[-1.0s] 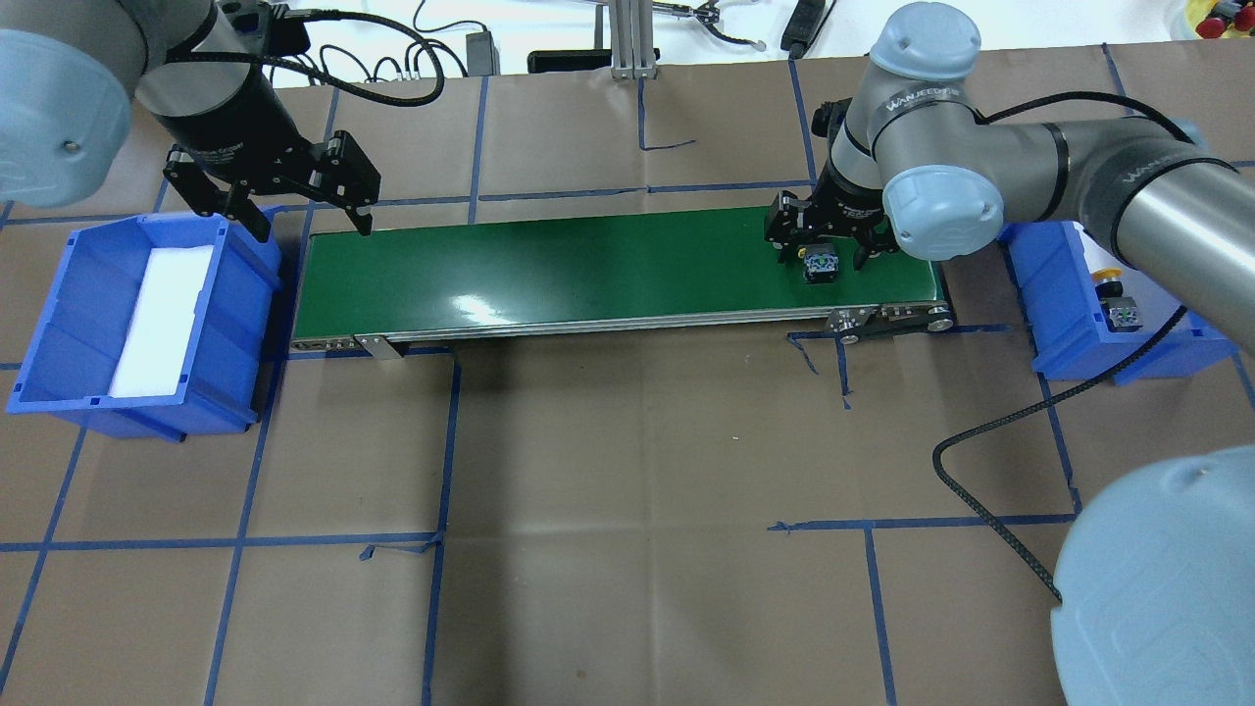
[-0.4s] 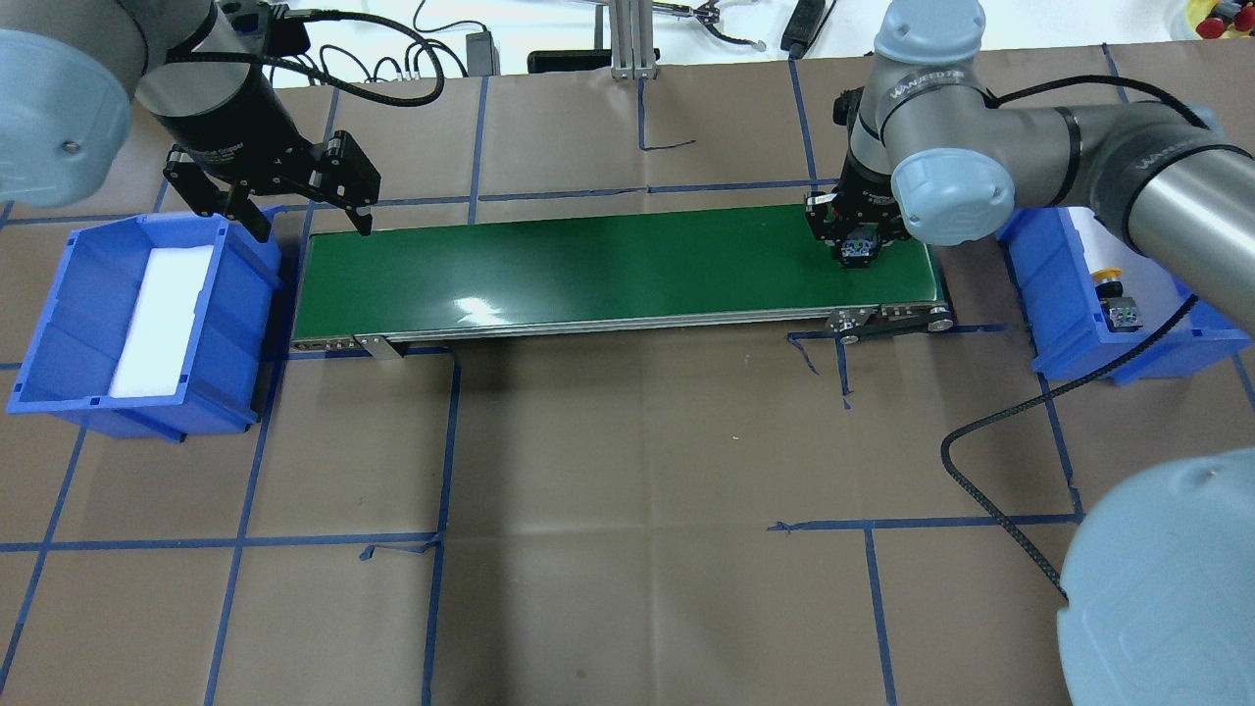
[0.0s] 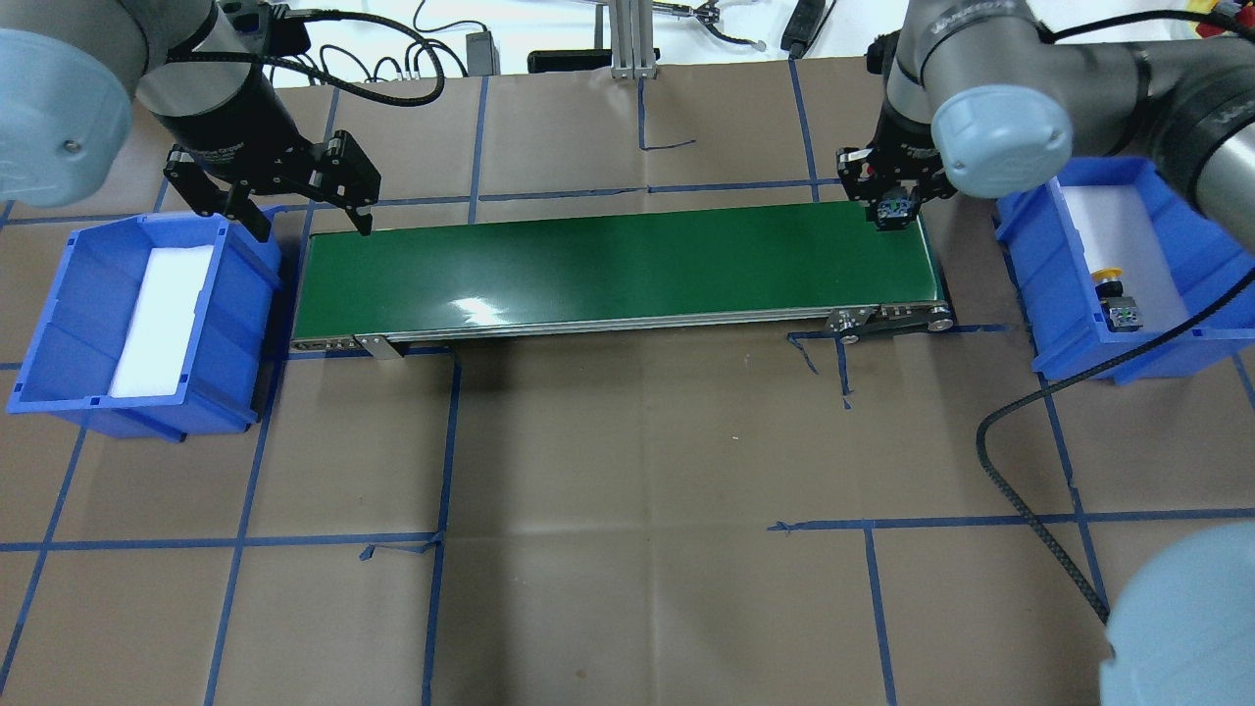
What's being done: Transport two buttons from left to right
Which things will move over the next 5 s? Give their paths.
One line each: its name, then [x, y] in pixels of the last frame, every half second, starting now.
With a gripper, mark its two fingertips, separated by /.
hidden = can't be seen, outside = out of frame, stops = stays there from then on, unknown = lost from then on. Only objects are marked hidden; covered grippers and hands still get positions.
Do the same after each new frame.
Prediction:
red-capped push button: [894, 204] [1128, 160] [1139, 175] [1118, 199] [1097, 222] stops
robot's right gripper: [894, 201]/[930, 201] [1103, 162]/[1144, 159] [1134, 186]/[1170, 183] [1105, 210]/[1137, 206] [1088, 235]/[1118, 232] [1084, 236]/[1117, 233] [1076, 226]/[1141, 220] [1113, 175]/[1193, 166] [1094, 77]/[1190, 65] [892, 92]/[988, 87] [851, 169]/[957, 166]

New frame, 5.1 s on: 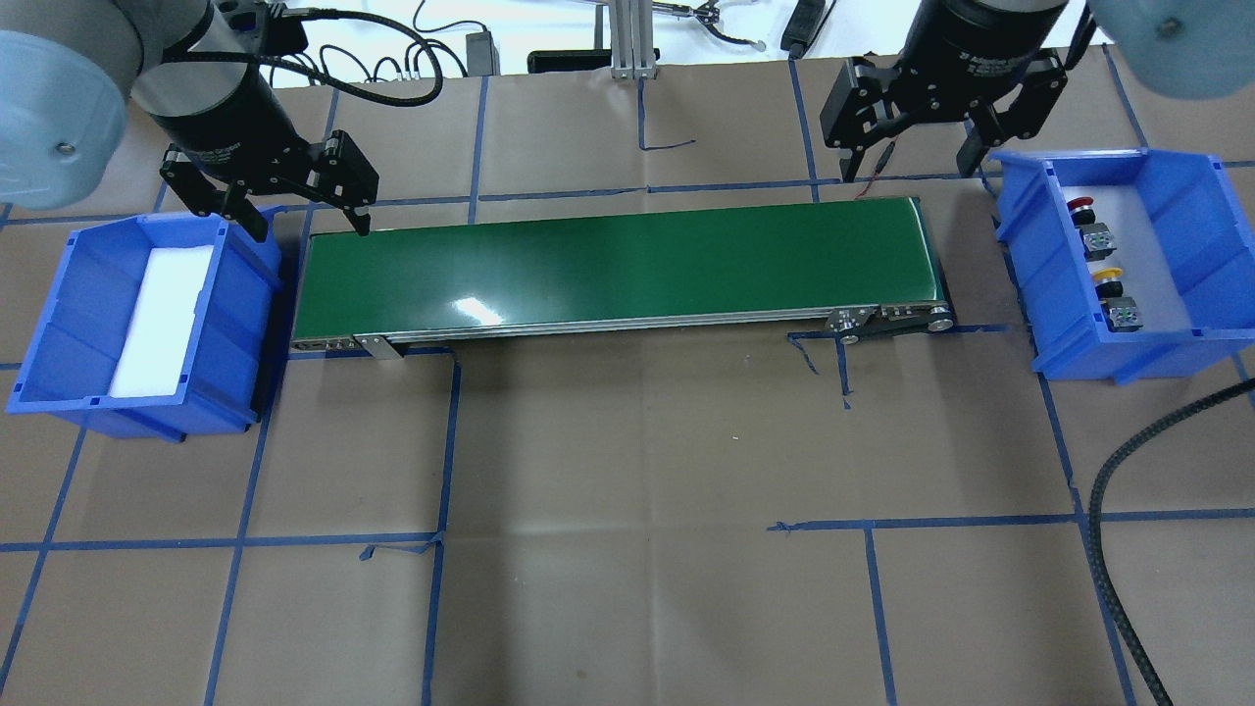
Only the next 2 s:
robot's right gripper: [852, 177]/[960, 174] [859, 227]/[969, 223] stops

